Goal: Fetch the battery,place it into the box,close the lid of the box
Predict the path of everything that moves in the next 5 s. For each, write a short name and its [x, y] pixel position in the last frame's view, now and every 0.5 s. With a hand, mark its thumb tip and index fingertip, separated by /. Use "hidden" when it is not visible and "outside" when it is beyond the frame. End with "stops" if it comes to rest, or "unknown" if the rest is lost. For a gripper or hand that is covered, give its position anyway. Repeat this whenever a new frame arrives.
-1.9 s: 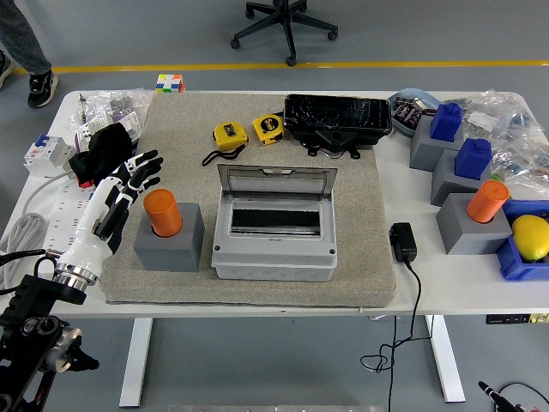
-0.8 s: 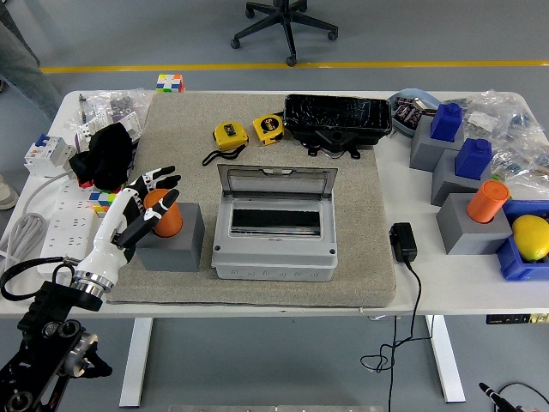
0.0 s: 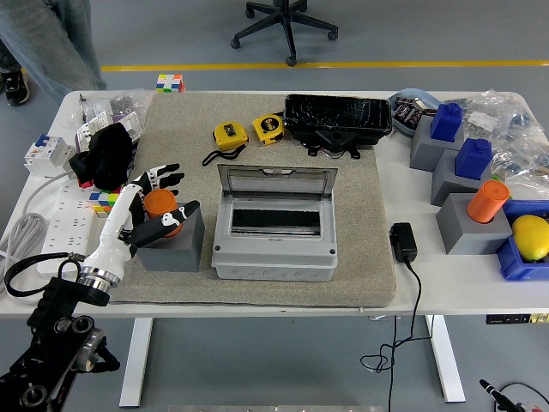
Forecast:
orange cylindrical battery: [163, 213] [163, 213] [163, 213] [162, 216] [163, 220] [163, 220] [162, 220] [160, 222] [160, 222] [160, 214] [153, 195]
left robot hand: [199, 203]/[179, 166] [203, 205]/[183, 169] [205, 210]/[184, 173] [205, 212]/[185, 181] [206, 211]/[187, 184] [206, 210]/[187, 186] [204, 211]/[184, 190] [204, 212]/[180, 206] [204, 210]/[178, 213] [204, 195]/[177, 199] [199, 175]/[171, 177]
human hand on the right: outside [226, 15]/[230, 21] [250, 78]/[254, 90] [272, 134]/[277, 151] [276, 144]/[280, 162] [274, 146]/[278, 166] [273, 147]/[276, 173] [269, 149]/[271, 183] [267, 150]/[269, 187] stops
human hand on the left: outside [70, 60]/[83, 56] outside [200, 14]/[200, 22] [199, 15]/[200, 24] [199, 16]/[200, 25] [200, 16]/[201, 24] outside outside outside outside

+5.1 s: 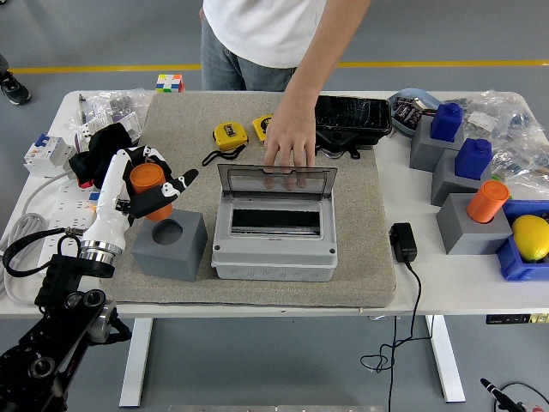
orange cylindrical battery: [152, 191] [160, 162] [237, 212] [287, 256] [294, 232] [289, 221] [289, 219] [289, 221] [290, 223] [294, 227] [297, 230]
left robot hand: [197, 172]/[170, 173] [222, 170]/[186, 146] [289, 239]/[273, 196] [336, 290]/[322, 249] [338, 262]/[326, 227] [336, 249]/[321, 214] [338, 246]/[321, 211] [344, 243]/[322, 213] [351, 233]/[322, 213] [356, 236]/[327, 217] [358, 239]/[330, 221]

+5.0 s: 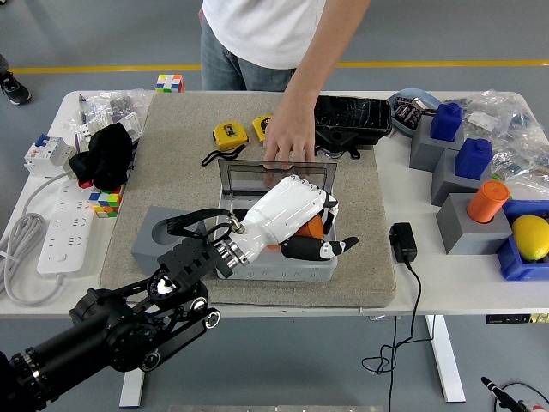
orange cylindrical battery: [297, 230] [292, 224] [291, 215] [291, 215] [289, 215] [291, 215] [291, 221] [293, 227] stops
tinted transparent box lid: [277, 178] [277, 176] [277, 172] [277, 172] [277, 172] [277, 171] [277, 169] [277, 179] [277, 181] [277, 181] [276, 202]
left robot hand: [358, 239]/[330, 221] [352, 227]/[325, 213] [352, 217]/[324, 204] [352, 219]/[324, 204] [350, 224]/[321, 207] [351, 233]/[323, 206] [350, 231]/[323, 206] [361, 228]/[363, 163] [353, 198]/[341, 130] [340, 196]/[324, 155] [330, 220]/[304, 192]
human hand on the left: outside outside outside outside outside outside outside [189, 10]/[190, 19] [172, 14]/[175, 23] [166, 15]/[169, 25] [165, 14]/[168, 24]

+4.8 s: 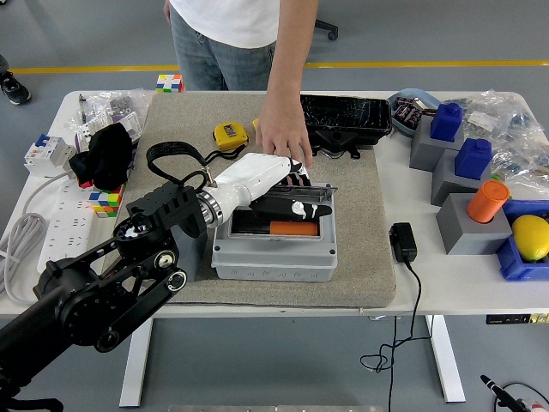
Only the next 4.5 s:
tinted transparent box lid: [277, 191] [275, 218] stops
left robot hand: [331, 210]/[307, 183] [329, 235]/[299, 206] [282, 144]/[274, 111] [199, 74]/[221, 47] [72, 46]/[118, 35] outside [51, 85]/[39, 70] [45, 83]/[38, 68] [41, 81]/[39, 69] [43, 82]/[43, 71]

